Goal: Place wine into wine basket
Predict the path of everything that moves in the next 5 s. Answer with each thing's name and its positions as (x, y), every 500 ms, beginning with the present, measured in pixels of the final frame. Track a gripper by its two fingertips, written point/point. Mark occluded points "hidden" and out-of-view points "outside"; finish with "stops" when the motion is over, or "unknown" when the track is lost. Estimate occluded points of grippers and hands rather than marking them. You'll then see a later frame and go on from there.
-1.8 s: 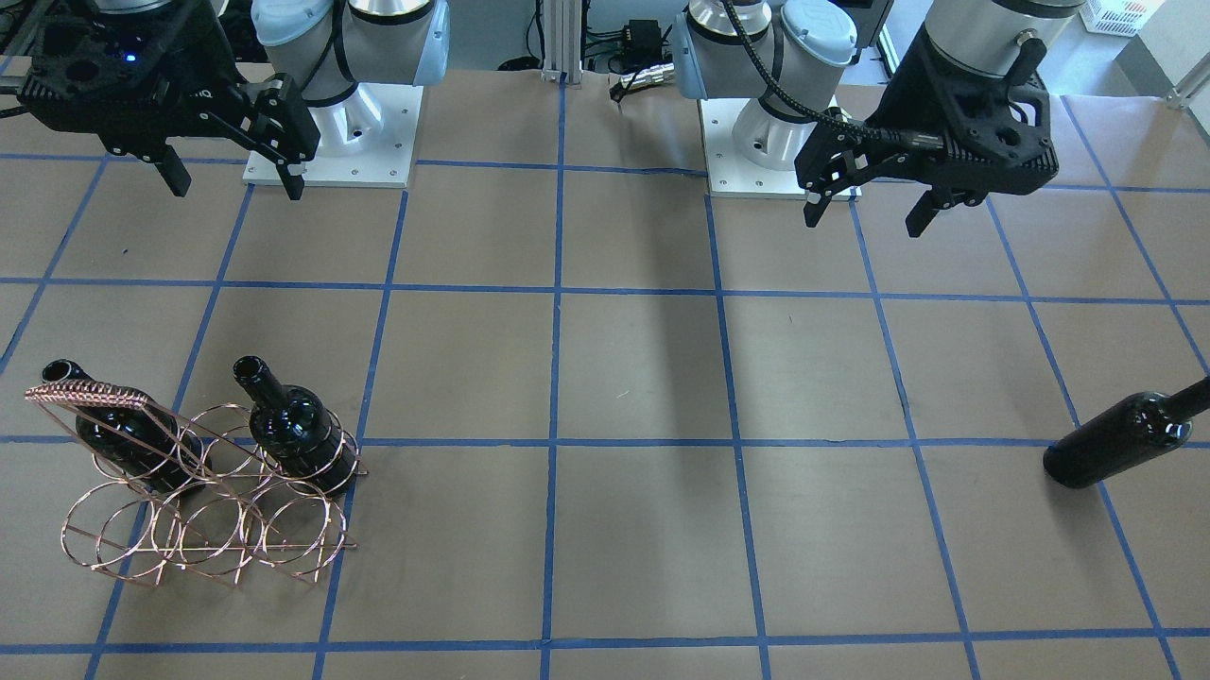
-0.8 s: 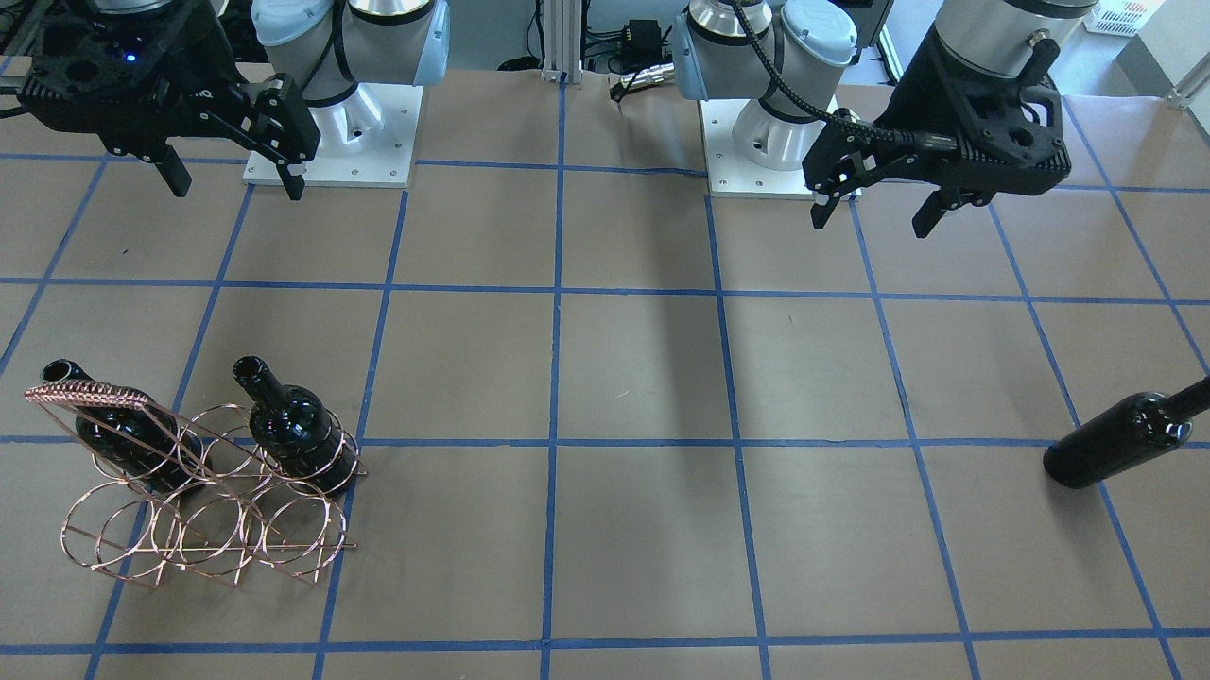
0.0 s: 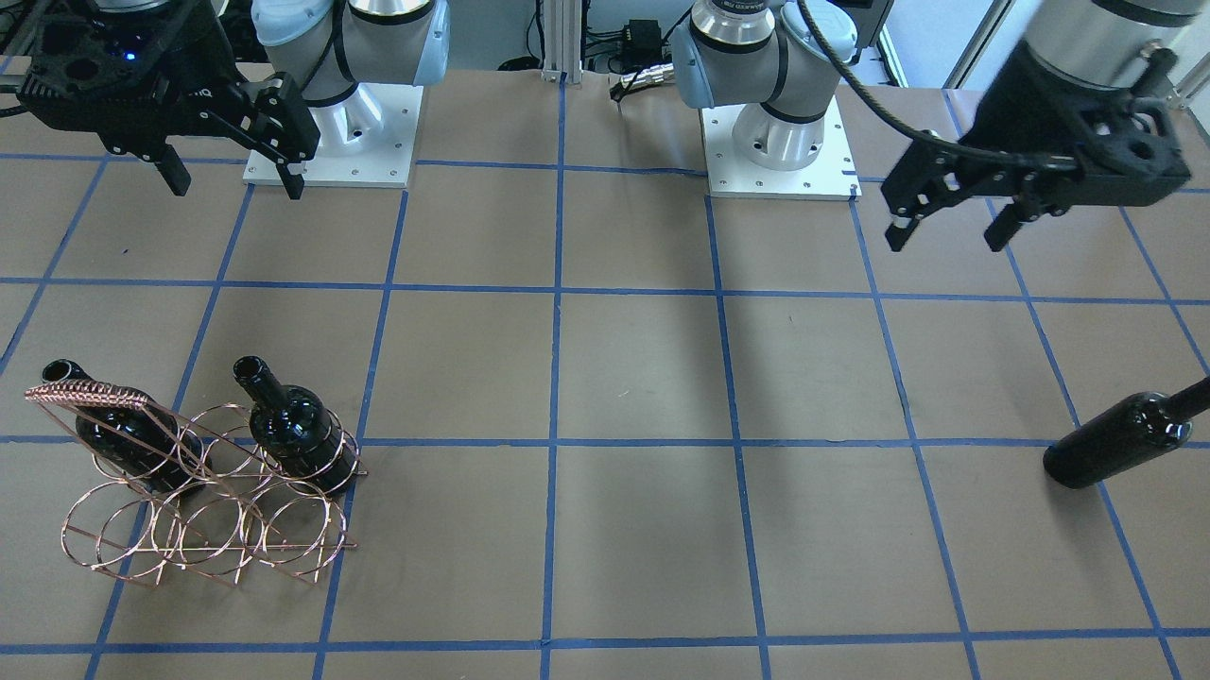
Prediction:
dark wine bottle: (1127, 434) (1127, 434) (1127, 434) (1127, 434) (1127, 434) (1127, 434) (1127, 434) (1127, 434) (1127, 434) (1124, 434) (1014, 415)
robot's left gripper: (1023, 251)/(936, 253) (1185, 272)/(1102, 276) outside/(1202, 312) outside/(1204, 361) outside/(1178, 389) outside/(1156, 398) (1207, 401)/(1153, 398) outside/(1164, 404) (1208, 410)/(1175, 409) (1206, 408)/(1180, 406) (1165, 388)/(1136, 386)

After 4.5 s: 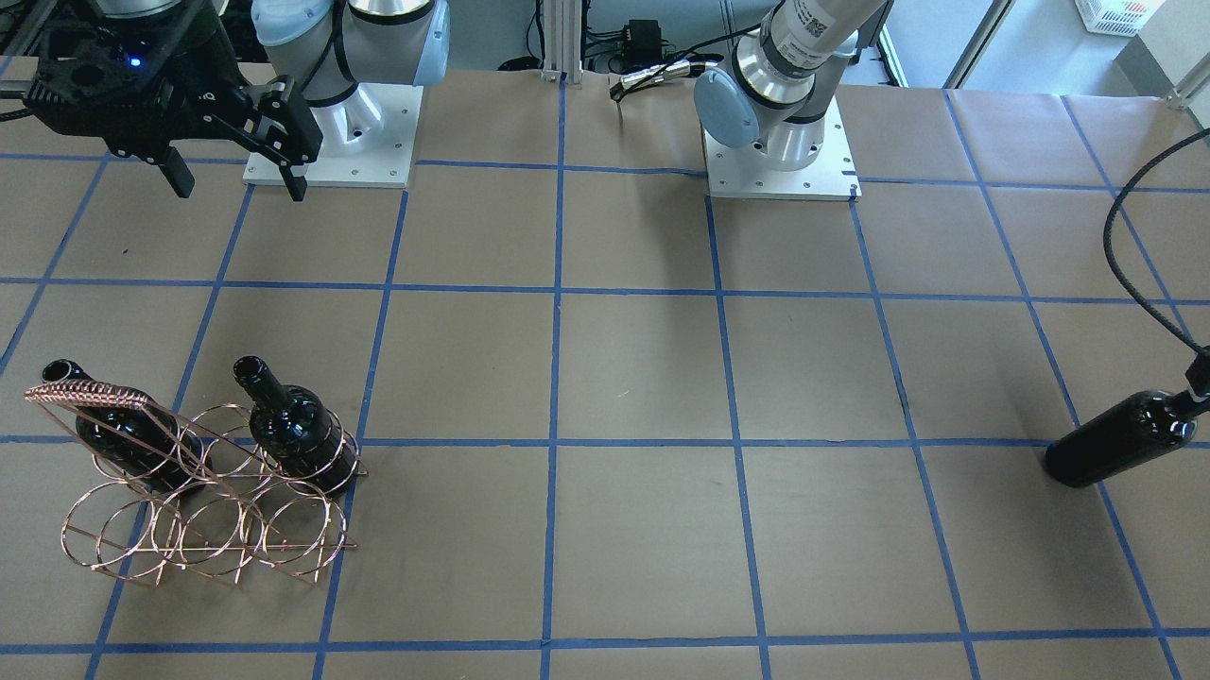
dark wine bottle: (1129, 434) (1018, 416) (907, 397) (807, 377) (749, 354) (692, 330) (669, 317) (664, 308) (658, 306) stops
robot's left gripper: (1206, 408)/(1180, 407) (1168, 389)/(1139, 387) (1015, 373)/(986, 370) (848, 345)/(819, 342) (745, 312)/(717, 308) (713, 304)/(686, 299) (691, 284)/(664, 280) (689, 281)/(662, 276) (682, 280)/(656, 275) (679, 280)/(652, 275) (688, 278)/(641, 269)

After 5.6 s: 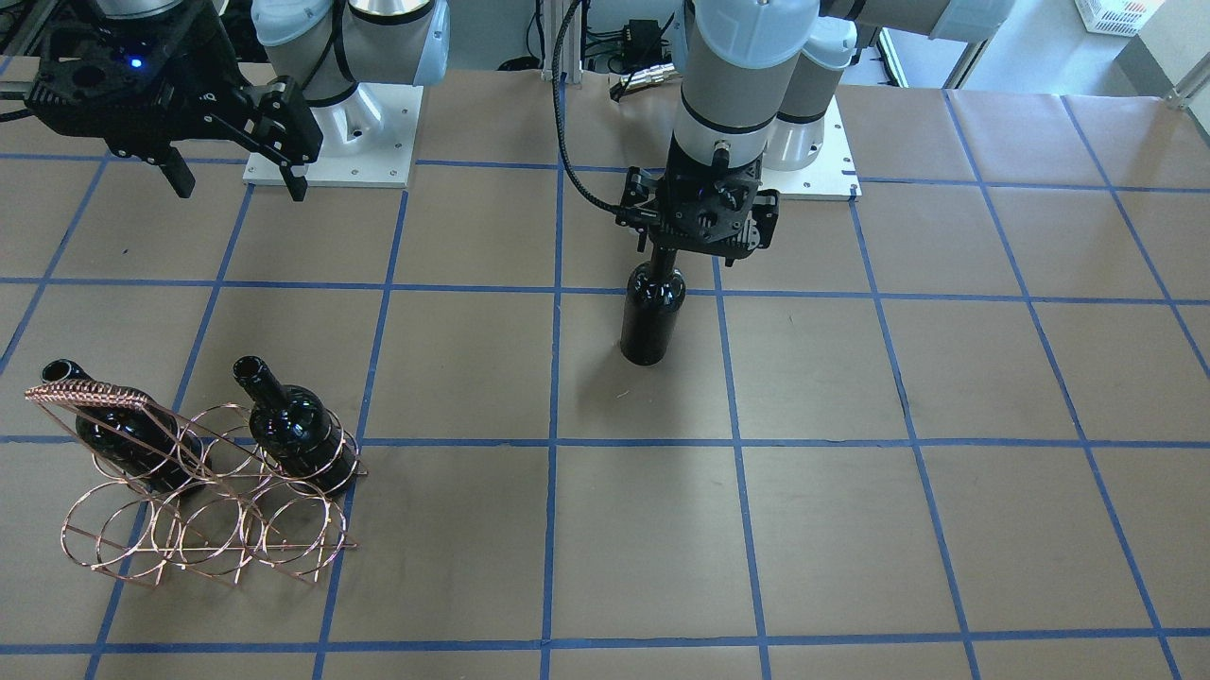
robot's left gripper: (729, 258)/(649, 245) (877, 217)/(781, 217) (995, 223)/(908, 239) (972, 215)/(888, 228) (962, 205)/(878, 218) (956, 197)/(874, 210) stops
robot's right gripper: (299, 196)/(193, 191) (299, 197)/(194, 191) (298, 197)/(192, 191) (307, 203)/(199, 198) (415, 232)/(313, 227) (563, 254)/(470, 251) (669, 232)/(585, 228) (695, 248)/(616, 243) (692, 262)/(616, 256) (692, 261)/(624, 257) (673, 262)/(641, 260)

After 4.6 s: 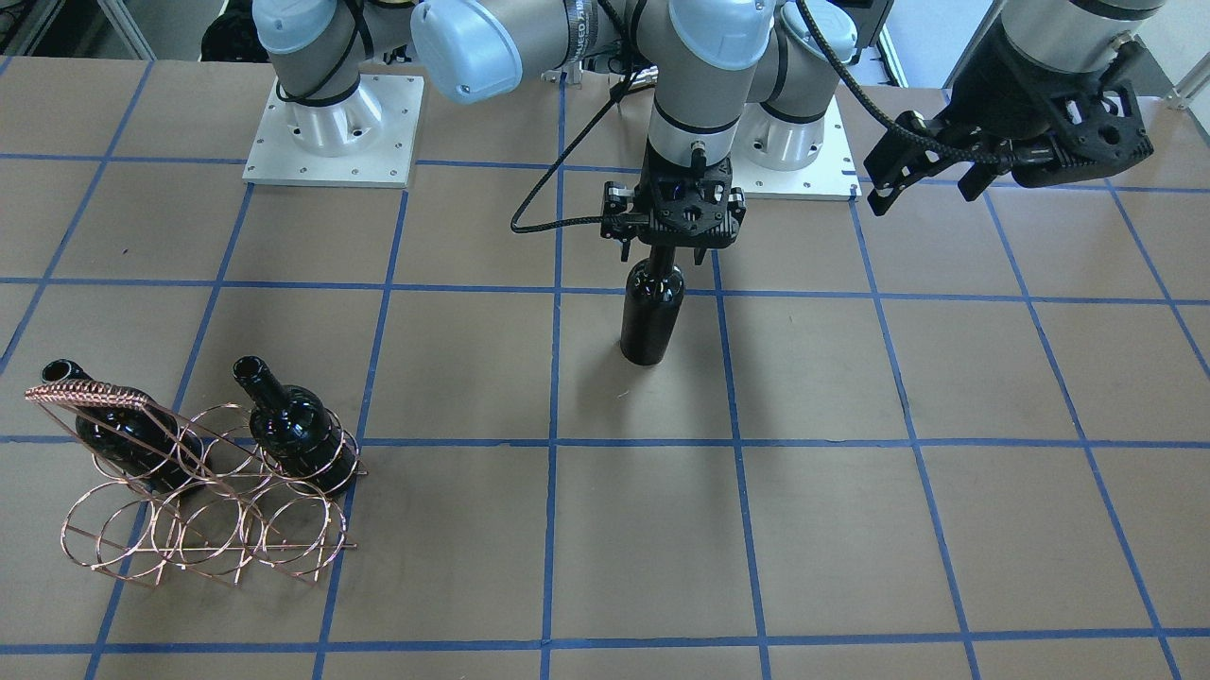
dark wine bottle: (652, 306) (635, 301) (618, 296) (521, 280) (351, 267) (223, 281) (169, 309) (171, 369) (174, 404) (179, 407) (183, 410)
robot's left gripper: (959, 195)/(877, 208) (958, 195)/(876, 209) (956, 196)/(875, 209) (957, 196)/(875, 210) (958, 196)/(876, 209) (962, 195)/(880, 209) (963, 195)/(880, 210) (961, 196)/(879, 210) (960, 197)/(878, 210) (946, 210)/(860, 220) (898, 209)/(806, 211)
robot's right gripper: (691, 260)/(626, 256) (670, 262)/(643, 260) (666, 256)/(639, 254) (551, 230)/(520, 228) (349, 203)/(314, 202) (188, 214)/(149, 213) (121, 251)/(79, 250) (95, 341)/(53, 341) (120, 349)/(80, 349) (128, 358)/(89, 358) (134, 369)/(95, 369)

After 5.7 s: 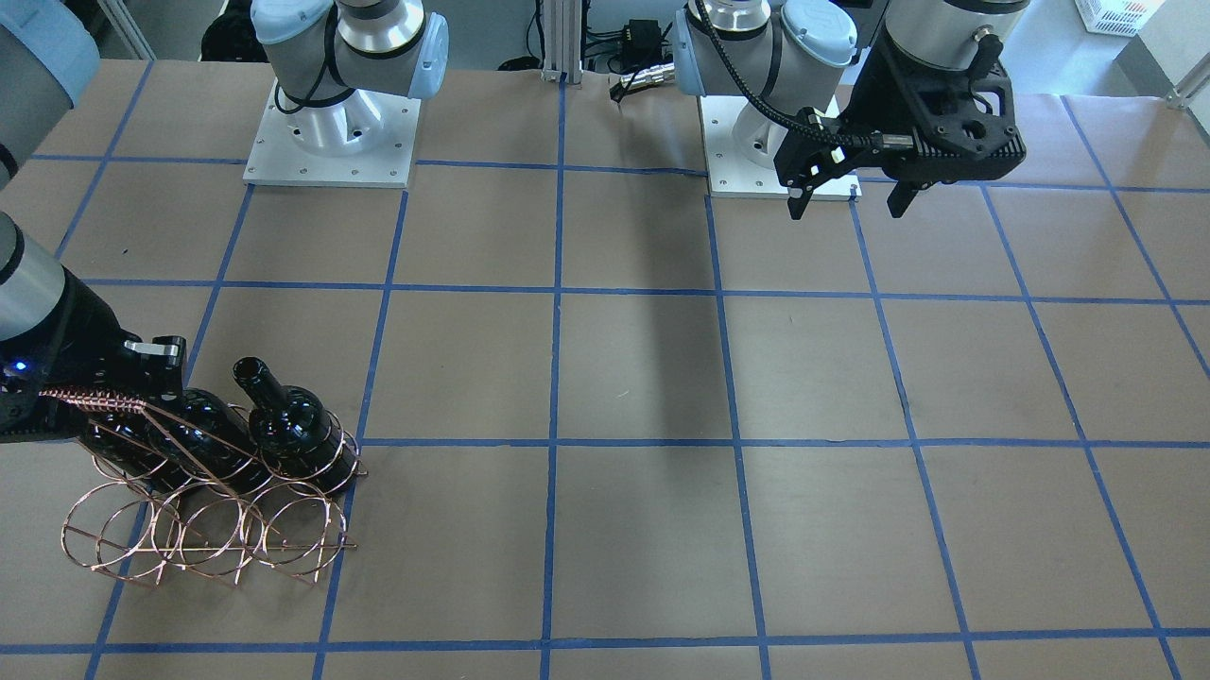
robot's right gripper: (168, 402)/(132, 404) (174, 401)/(136, 403) (196, 391)/(94, 397) (178, 378)/(71, 383) (162, 227)/(42, 230) (175, 161)/(56, 159) (288, 167)/(178, 161) (327, 189)/(219, 185) (328, 195)/(219, 192) (323, 205)/(212, 201) (319, 206)/(208, 201)

